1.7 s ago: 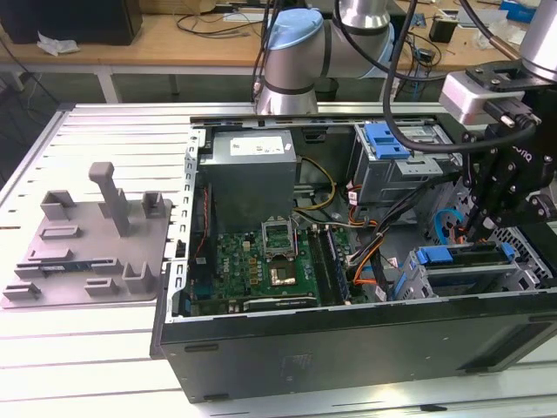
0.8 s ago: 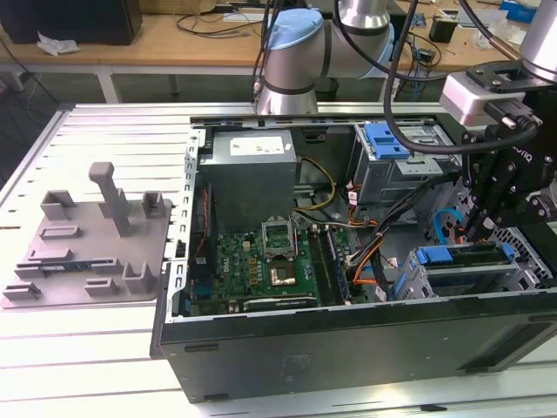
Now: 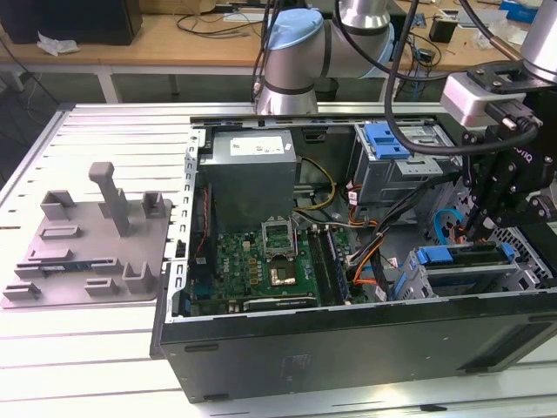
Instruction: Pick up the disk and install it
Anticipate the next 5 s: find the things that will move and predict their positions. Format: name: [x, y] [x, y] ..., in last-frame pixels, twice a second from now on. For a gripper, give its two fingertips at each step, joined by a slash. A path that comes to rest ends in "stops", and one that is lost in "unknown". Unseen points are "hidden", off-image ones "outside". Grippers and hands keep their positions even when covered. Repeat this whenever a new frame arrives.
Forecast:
gripper: [474, 229]/[477, 233] [473, 229]/[476, 233] [472, 231]/[475, 235] [471, 233]/[474, 237] [471, 233]/[474, 237] [470, 234]/[473, 238] [470, 236]/[473, 240] [469, 239]/[471, 243] [467, 242]/[470, 246] [466, 241]/[470, 247] [466, 234]/[475, 248]

